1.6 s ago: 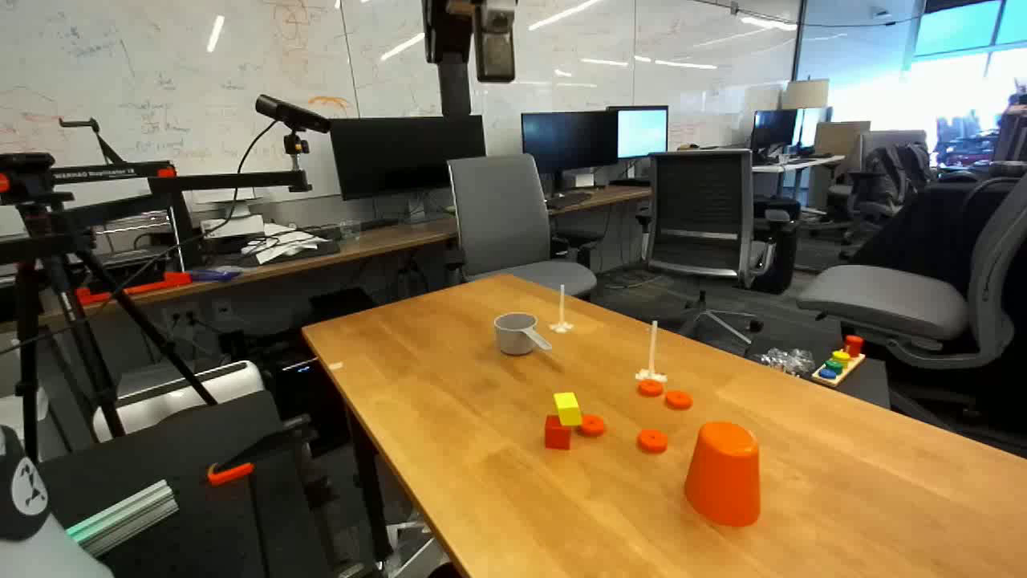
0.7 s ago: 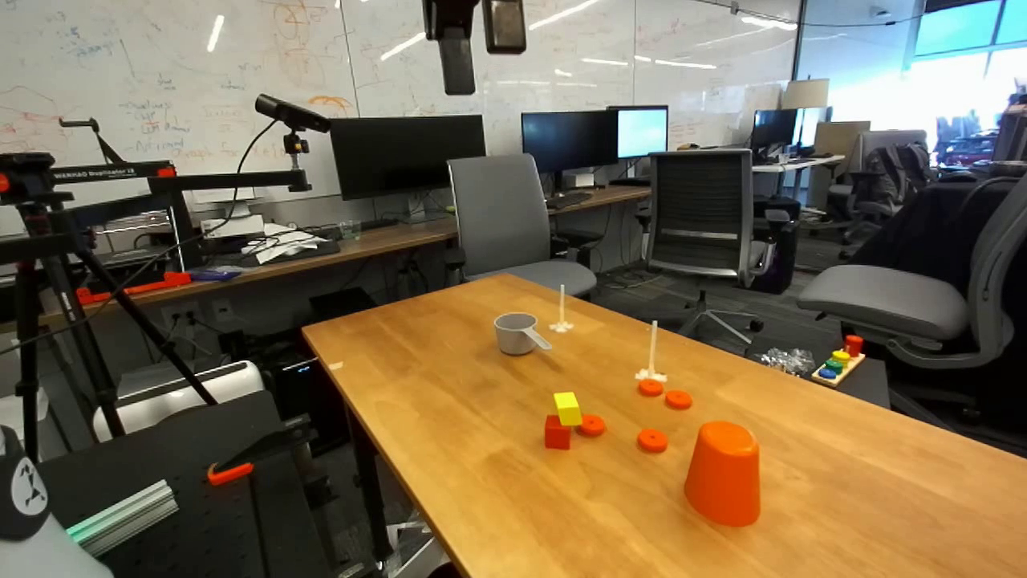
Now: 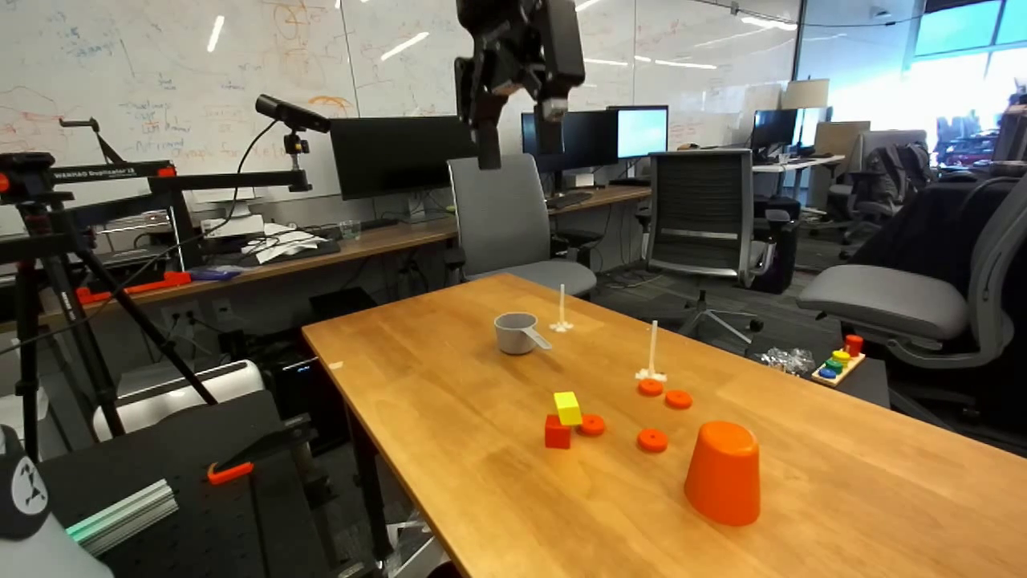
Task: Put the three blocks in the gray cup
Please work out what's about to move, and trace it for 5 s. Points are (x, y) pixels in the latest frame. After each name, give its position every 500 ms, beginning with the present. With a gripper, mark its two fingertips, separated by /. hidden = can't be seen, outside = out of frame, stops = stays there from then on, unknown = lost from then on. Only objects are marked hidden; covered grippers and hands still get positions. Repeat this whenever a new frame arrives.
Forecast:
gripper: (552, 156)/(495, 171) (575, 243)/(517, 245) (579, 275)/(512, 272) (579, 335)/(506, 328) (607, 358)/(534, 355) (588, 363)/(527, 354) (585, 384)/(524, 373) (579, 406)/(512, 394) (604, 364)/(531, 355) (617, 347)/(543, 343) (624, 348)/(564, 357)

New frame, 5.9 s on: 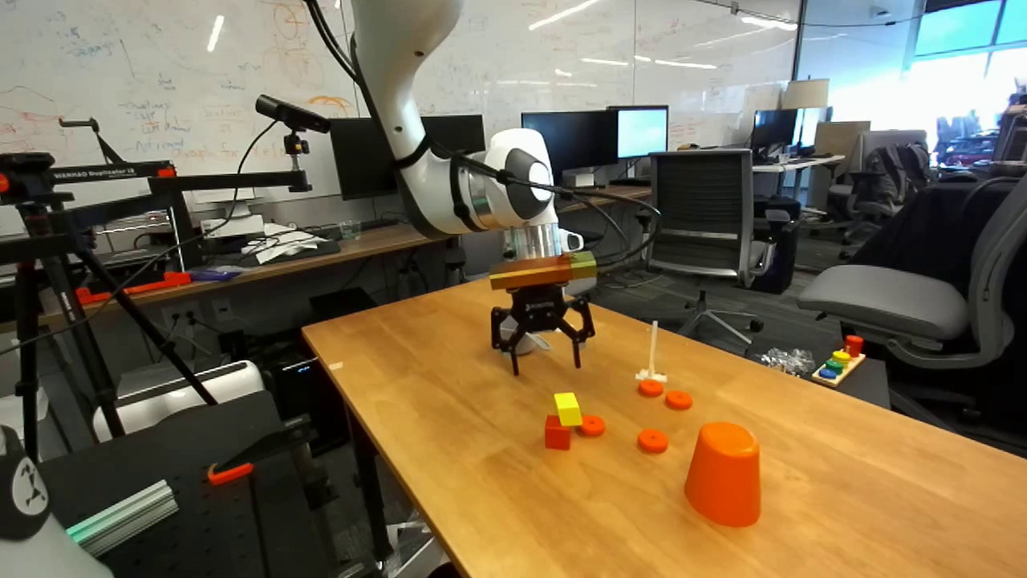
yellow block: (566, 408) (566, 408) (566, 408) (566, 408) (566, 408) (566, 408) (562, 409) (555, 374) (548, 326) (538, 282) (529, 277)
red block: (557, 432) (557, 432) (557, 432) (557, 432) (557, 432) (557, 432) (562, 433) (559, 398) (553, 348) (543, 300) (534, 293)
gripper: (575, 366)/(519, 374) (580, 367)/(520, 377) (575, 386)/(514, 394) (589, 402)/(524, 409) (590, 406)/(526, 413) (588, 420)/(529, 427) (577, 434)/(547, 437) (574, 430)/(549, 432) (565, 352)/(544, 357) (554, 299)/(534, 305) (544, 291)/(526, 297)

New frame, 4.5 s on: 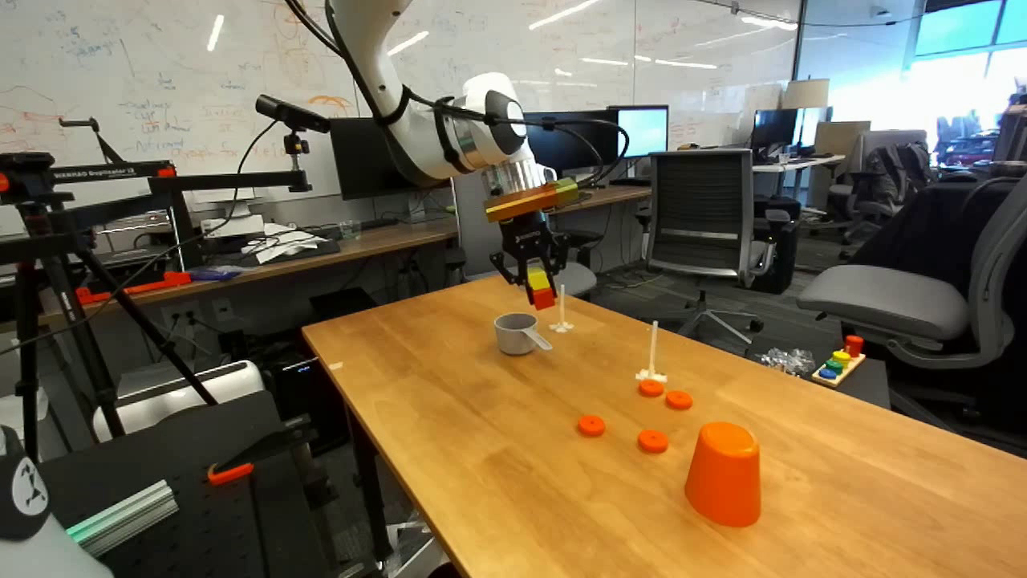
yellow block: (538, 279) (529, 276) (525, 289) (523, 297) (523, 332) stops
gripper: (553, 297)/(534, 303) (543, 291)/(526, 297) (539, 305)/(522, 310) (539, 304)/(519, 310) (549, 287)/(508, 300) (573, 291)/(530, 304) (616, 293)/(565, 307) (659, 313)/(598, 324) (716, 337)/(644, 343) (752, 382)/(670, 377) (772, 450)/(679, 430)

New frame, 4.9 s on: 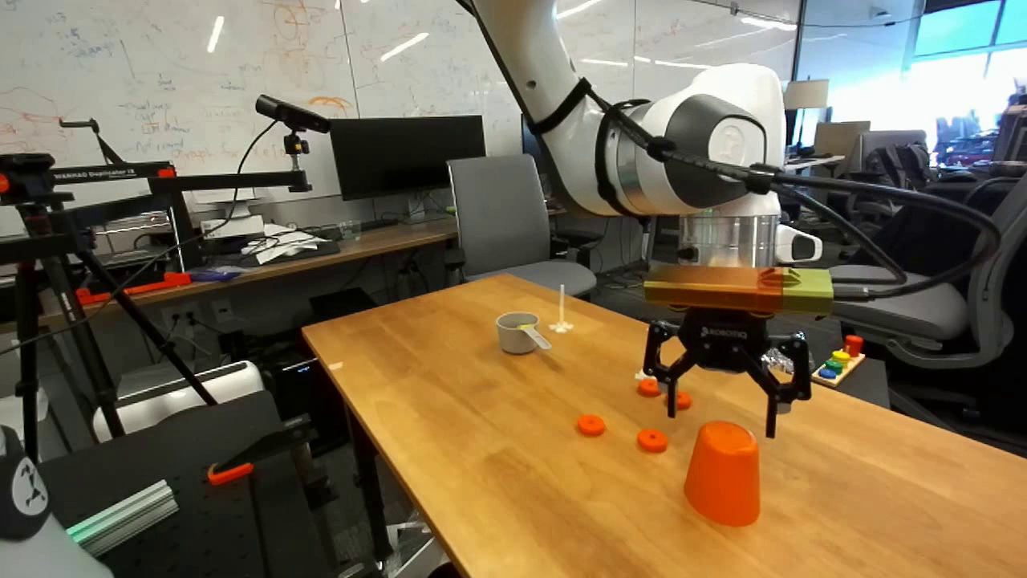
gripper: (767, 433)/(677, 416) (780, 467)/(684, 444) (749, 423)/(665, 410) (747, 425)/(664, 412) (770, 438)/(681, 423) (755, 442)/(699, 432) (765, 445)/(679, 429) (762, 444)/(676, 429) (748, 428)/(665, 416) (758, 427)/(673, 415) (781, 438)/(690, 423)

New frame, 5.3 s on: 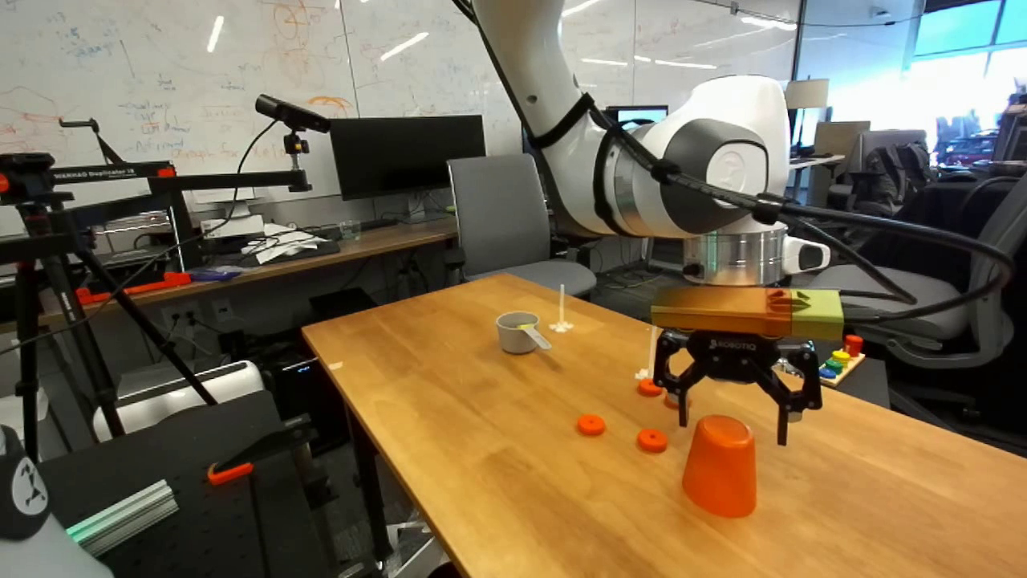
orange cup: (721, 467) (719, 466) (716, 464) (716, 464) (713, 462) (709, 459) (709, 389) (708, 346) (693, 351) (619, 358) (571, 374)
gripper: (778, 441)/(688, 426) (754, 444)/(671, 430) (750, 450)/(670, 437) (751, 460)/(670, 444) (743, 467)/(680, 454) (742, 464)/(679, 451) (741, 393)/(679, 388) (741, 344)/(678, 344) (736, 351)/(673, 349) (648, 357)/(596, 359) (591, 372)/(545, 375)

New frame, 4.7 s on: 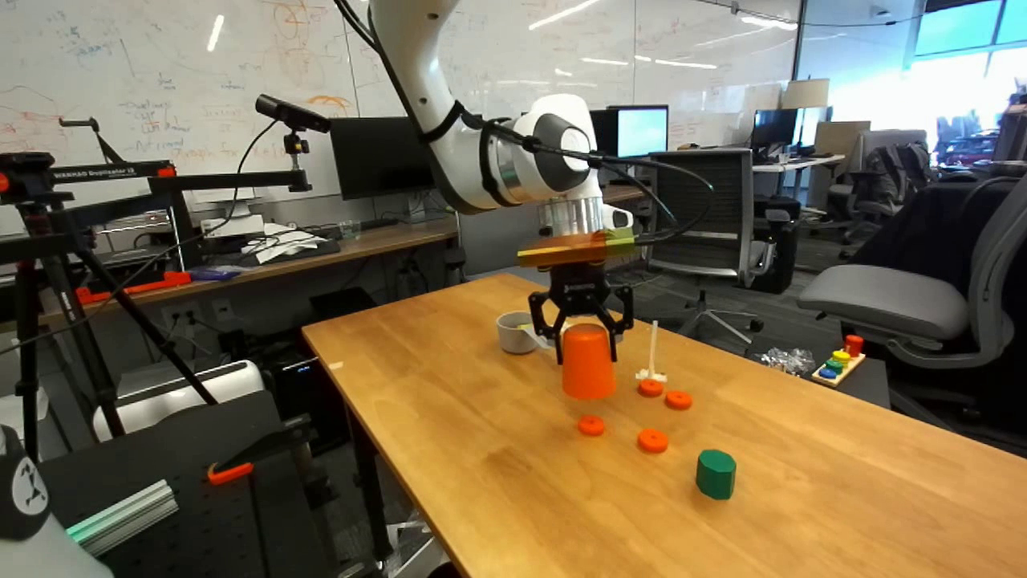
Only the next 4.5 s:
orange cup: (587, 361) (558, 384) (558, 393) (565, 393) stops
gripper: (613, 360)/(565, 363) (581, 382)/(534, 385) (584, 379)/(527, 385) (611, 358)/(553, 367) (655, 317)/(589, 329) (703, 331)/(627, 341) (737, 366)/(657, 370) (756, 412)/(676, 406) (767, 473)/(682, 454) (746, 482)/(691, 469)

